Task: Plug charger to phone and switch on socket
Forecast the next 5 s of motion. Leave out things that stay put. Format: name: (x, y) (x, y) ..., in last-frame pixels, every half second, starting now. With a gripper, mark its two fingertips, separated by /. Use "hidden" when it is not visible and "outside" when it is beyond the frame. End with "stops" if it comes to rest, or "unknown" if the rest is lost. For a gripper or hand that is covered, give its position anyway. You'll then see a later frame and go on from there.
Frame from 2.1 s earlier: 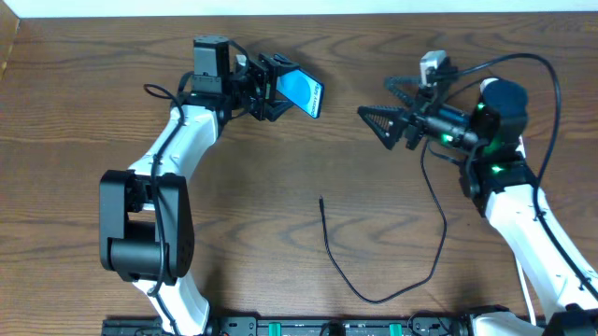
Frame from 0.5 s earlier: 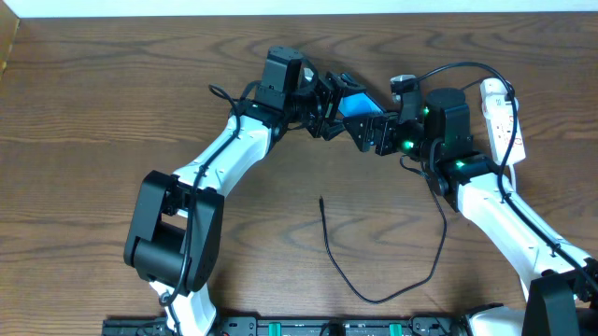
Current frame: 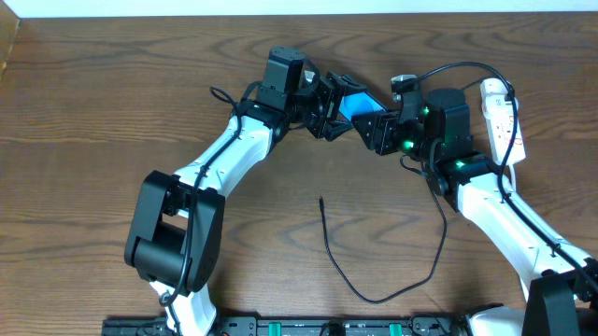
blue-screen smartphone: (358, 106) (360, 109) (360, 110) (361, 109) (381, 96) (391, 70) (376, 60) (360, 69) (356, 72) (357, 73) (342, 70)
robot's left gripper: (355, 119)/(365, 90) (359, 121)/(369, 92) (359, 122)/(370, 92) (358, 120)/(369, 91) (358, 97)/(367, 62) (340, 74)/(346, 40) (335, 64)/(341, 30) (349, 70)/(357, 36) (351, 57)/(354, 47) (353, 51)/(353, 50) (346, 50)/(347, 49)
robot's right gripper: (353, 119)/(368, 116) (355, 118)/(366, 117) (359, 117)/(365, 116) (365, 114)/(365, 114) (387, 97)/(387, 97) (400, 64)/(400, 64) (377, 68)/(377, 68) (367, 72)/(367, 72) (358, 76)/(358, 76) (358, 77)/(358, 77) (360, 57)/(352, 95)

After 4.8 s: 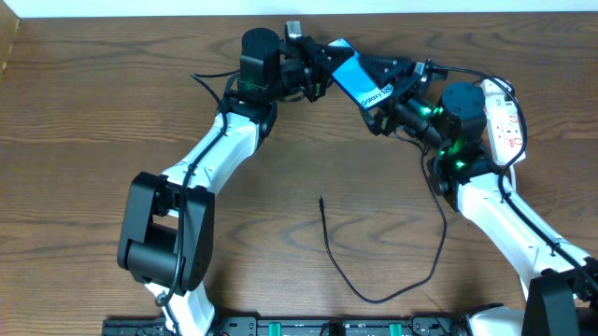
blue-screen smartphone: (359, 74) (317, 65) (272, 73) (251, 74) (249, 78) (249, 78) (249, 78) (249, 78) (249, 78) (249, 76) (249, 68)
black charging cable: (407, 206) (407, 206) (407, 206) (407, 206) (407, 206) (407, 206) (407, 206) (407, 206) (407, 204) (409, 190) (402, 175)
robot's left gripper: (352, 52)/(352, 51) (310, 42)/(310, 41) (277, 53)/(277, 52) (255, 54)/(255, 52) (255, 56)/(255, 55) (255, 57)/(255, 55) (255, 57)/(255, 55) (255, 57)/(255, 55) (255, 57)/(255, 55) (254, 55)/(254, 53) (252, 46)/(252, 45)
robot's right gripper: (361, 57)/(353, 93) (366, 62)/(362, 96) (368, 75)/(371, 97) (336, 94)/(366, 113) (298, 186)/(341, 192) (301, 215)/(339, 216) (309, 209)/(334, 209) (316, 212)/(327, 212) (319, 210)/(319, 210) (345, 171)/(345, 171) (320, 126)/(320, 126)

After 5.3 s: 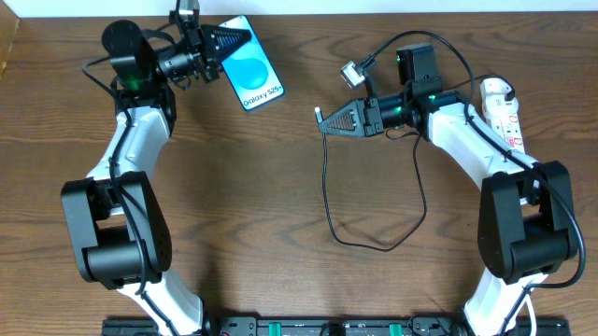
blue-screen smartphone: (248, 63) (256, 58) (263, 60) (266, 63) (273, 68) stops
black charging cable: (395, 168) (386, 167) (380, 166) stops
robot's left gripper: (249, 34)/(249, 33) (259, 30)/(259, 29) (264, 31)/(264, 31) (267, 36)/(267, 35) (278, 40)/(278, 40) stops
robot's right gripper: (319, 127)/(319, 127) (293, 137)/(293, 137) (289, 137)/(289, 137) (289, 137)/(289, 137) (291, 135)/(291, 135) (292, 134)/(292, 134) (294, 133)/(294, 133) (294, 133)/(294, 133) (293, 132)/(293, 132) stops

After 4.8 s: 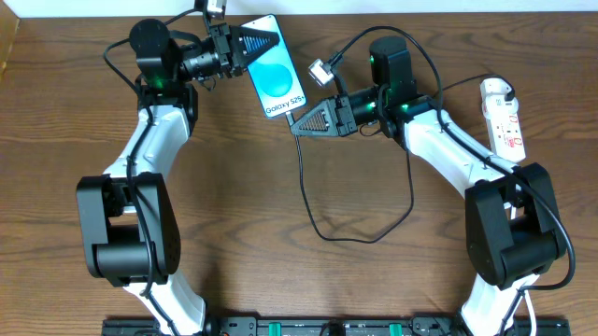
blue-screen smartphone: (272, 66) (275, 71) (277, 75) (271, 78) (271, 80) (275, 86) (289, 116) (300, 145) (315, 163) (326, 172) (324, 178)
black charging cable: (380, 163) (380, 166) (379, 168) (377, 168) (377, 168) (379, 172) (387, 185) (396, 198) (404, 207) (408, 212) (408, 214)
robot's left gripper: (279, 39)/(279, 38) (280, 40)/(280, 40) (284, 46)/(284, 46) (280, 51)/(280, 51) (279, 52)/(279, 52) (280, 58)/(280, 58) (296, 94)/(297, 93) (306, 130)/(307, 130) (329, 146)/(330, 146) (335, 153)/(336, 153) (332, 162)/(333, 162)
robot's right gripper: (292, 129)/(292, 129) (292, 128)/(292, 128) (292, 126)/(291, 125) (299, 123)/(294, 118) (323, 96)/(332, 108) (341, 120)/(369, 132) (354, 119)/(388, 131) stops

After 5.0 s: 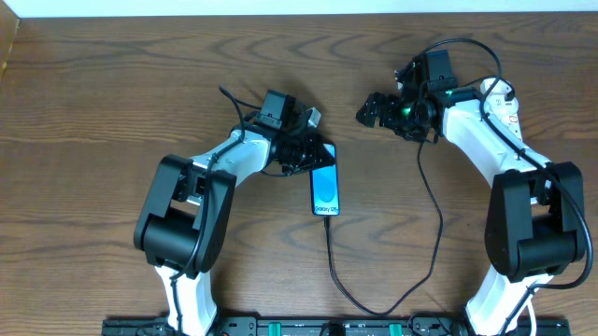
robot's left gripper: (332, 162)/(333, 162) (330, 166)/(335, 164) (325, 168)/(342, 162) (317, 166)/(342, 158) (306, 160)/(333, 153) (298, 157)/(327, 150) (217, 127)/(251, 113) (185, 107)/(226, 95) stops
robot's right gripper: (357, 116)/(391, 128) (357, 116)/(391, 128) (357, 116)/(391, 128) (357, 116)/(391, 128) (357, 116)/(391, 128) (357, 117)/(391, 128) (357, 117)/(391, 128) (357, 117)/(391, 128) (372, 100)/(407, 111) (498, 31)/(538, 52) (517, 75)/(560, 89)

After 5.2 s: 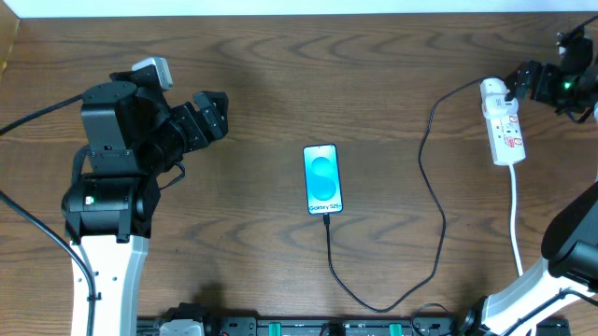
robot's right gripper: (505, 81)/(546, 91) (485, 102)/(520, 113) (481, 102)/(516, 112) (476, 107)/(510, 115) (473, 105)/(507, 114) (473, 109)/(509, 114) (473, 108)/(509, 113) (474, 106)/(510, 112) (476, 105)/(512, 111) (475, 109)/(512, 116) (473, 113)/(510, 119)

